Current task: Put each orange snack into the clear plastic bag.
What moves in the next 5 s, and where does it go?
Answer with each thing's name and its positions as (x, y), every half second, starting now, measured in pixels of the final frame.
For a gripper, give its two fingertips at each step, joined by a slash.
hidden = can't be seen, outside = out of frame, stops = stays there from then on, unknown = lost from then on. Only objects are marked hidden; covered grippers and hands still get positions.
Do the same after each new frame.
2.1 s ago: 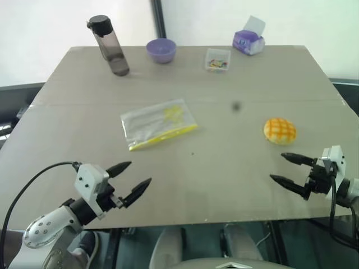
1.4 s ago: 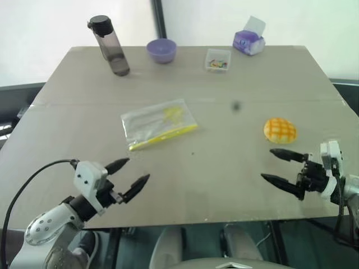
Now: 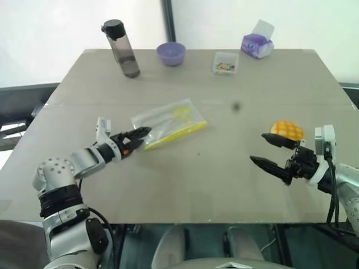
clear plastic bag with yellow zipper: (169, 123) (173, 124) (171, 123) (167, 123) (170, 121) (177, 121) (183, 120) stops
round orange bun: (287, 134) (290, 135) (289, 135) (288, 135) (289, 135) (294, 137) (299, 140) (300, 140) (299, 140) (297, 139) (294, 138)
left gripper: (151, 128)/(144, 141) (158, 132)/(154, 140) (161, 139)/(158, 143) (154, 139)/(152, 142) (151, 130)/(150, 133) (161, 126)/(160, 130) (170, 122)/(170, 126) (164, 125)/(165, 128) (159, 126)/(163, 128) stops
right gripper: (261, 134)/(250, 156) (262, 134)/(248, 155) (263, 136)/(249, 157) (264, 139)/(250, 159) (263, 140)/(249, 160) (260, 139)/(246, 159) (257, 139)/(243, 159) (257, 137)/(243, 157) stops

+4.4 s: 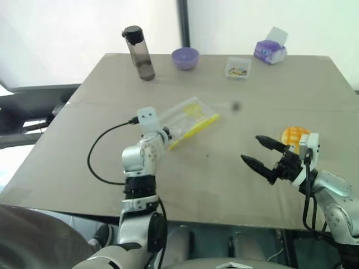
clear plastic bag with yellow zipper: (183, 122) (183, 121) (182, 122) (196, 125) (205, 128) (200, 126) (196, 122) (199, 115) (202, 110) stops
round orange bun: (298, 140) (294, 138) (294, 138) (298, 138) (301, 138) (296, 136) (292, 135) (292, 134) (292, 134) (292, 133) (290, 132)
left gripper: (160, 126)/(164, 127) (159, 126)/(165, 127) (160, 128)/(163, 128) (180, 132)/(180, 134) (199, 133)/(197, 138) (202, 146)/(200, 149) (201, 145)/(201, 149) (193, 125)/(202, 133) (186, 108)/(201, 118) (170, 117)/(187, 127) (174, 117)/(193, 127)
right gripper: (255, 136)/(241, 155) (256, 136)/(241, 155) (256, 134)/(242, 153) (248, 126)/(235, 148) (236, 120)/(228, 145) (228, 117)/(221, 135) (221, 124)/(220, 127) (225, 112)/(223, 115) (228, 103)/(226, 106) stops

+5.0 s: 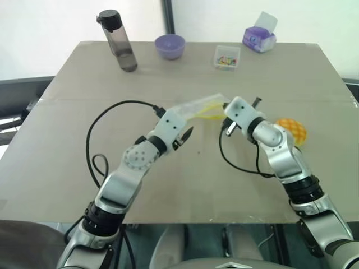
clear plastic bag with yellow zipper: (200, 110) (201, 110) (202, 112) (205, 111) (207, 112) (211, 115) (211, 118) (206, 116) (209, 114) (213, 114) (213, 115)
round orange bun: (290, 132) (290, 132) (290, 132) (290, 132) (289, 131) (287, 130) (284, 129) (285, 130) (285, 130) (281, 130) (279, 131)
left gripper: (174, 117)/(193, 127) (182, 118)/(188, 122) (184, 122)/(186, 123) (187, 122)/(190, 123) (189, 121)/(192, 123) (197, 123)/(199, 125) (204, 127)/(206, 129) (198, 124)/(200, 127) (196, 125)/(199, 127) stops
right gripper: (225, 103)/(223, 106) (224, 105)/(221, 109) (227, 104)/(220, 116) (226, 108)/(224, 111) (222, 108)/(220, 111) (224, 113)/(222, 117) (226, 117)/(218, 126) (233, 111)/(223, 129) (274, 118)/(262, 128) (296, 123)/(274, 125) (289, 129)/(269, 136)

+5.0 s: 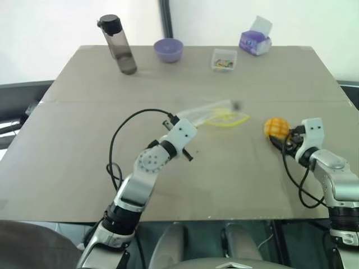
clear plastic bag with yellow zipper: (213, 115) (212, 114) (220, 116) (215, 117) (220, 115) (218, 115) (220, 116) (219, 119) (218, 122) (218, 124) (220, 120)
round orange bun: (279, 131) (277, 129) (236, 129) (234, 128) (247, 118) (240, 120) (240, 116) (234, 117) (229, 118) (224, 120) (225, 120)
left gripper: (194, 124)/(196, 126) (194, 124)/(196, 126) (200, 125)/(202, 127) (203, 126)/(205, 128) (203, 131)/(205, 134) (205, 131)/(206, 133) (206, 132)/(208, 135) (209, 134)/(211, 137) (216, 136)/(217, 140) (219, 133)/(220, 136) (209, 123)/(210, 126)
right gripper: (289, 129)/(269, 136) (279, 131)/(274, 134) (243, 130)/(239, 136) (242, 129)/(238, 134) (255, 119)/(250, 126) (247, 120)/(243, 126) (247, 117)/(242, 123) (241, 118)/(237, 124) (236, 120)/(232, 126) (235, 120)/(228, 128) (253, 126)/(245, 138)

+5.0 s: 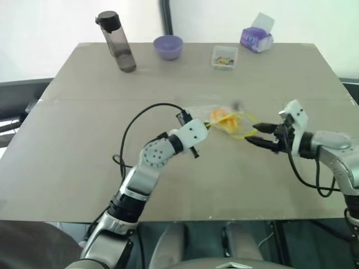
clear plastic bag with yellow zipper: (220, 120) (221, 122) (222, 107) (223, 87) (210, 91) (213, 110) (216, 109) (213, 105) stops
round orange bun: (225, 120) (225, 122) (226, 109) (227, 92) (210, 98) (210, 117) (220, 113) (215, 111) (214, 112) stops
left gripper: (209, 123)/(210, 126) (206, 126)/(208, 129) (201, 106)/(204, 108) (198, 80)/(200, 83) (197, 68)/(200, 71) (205, 102)/(207, 105) (209, 98)/(211, 101) (205, 94)/(207, 98) stops
right gripper: (253, 126)/(245, 138) (261, 118)/(255, 133) (264, 97)/(260, 109) (274, 69)/(270, 76) (280, 54)/(277, 58) (244, 85)/(231, 110) (213, 78)/(206, 95) (217, 90)/(211, 106) (213, 90)/(209, 106) (212, 89)/(208, 103) (210, 95)/(209, 99)

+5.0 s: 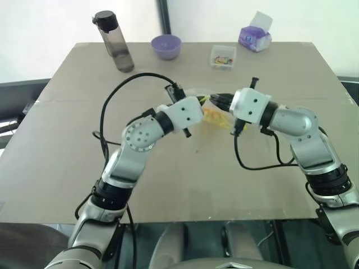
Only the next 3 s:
clear plastic bag with yellow zipper: (213, 108) (208, 110) (204, 105) (210, 103) (215, 73) (213, 118) (210, 137)
round orange bun: (215, 115) (210, 114) (211, 112) (217, 110) (221, 78) (223, 117) (221, 134)
left gripper: (204, 96)/(206, 100) (192, 98)/(194, 101) (173, 88)/(175, 91) (177, 86)/(179, 89) (181, 61)/(182, 64) (177, 118)/(183, 125) (167, 137)/(180, 149)
right gripper: (210, 95)/(209, 99) (213, 101)/(212, 105) (228, 99)/(227, 103) (240, 92)/(239, 96) (248, 65)/(247, 69) (253, 114)/(249, 123) (261, 137)/(253, 155)

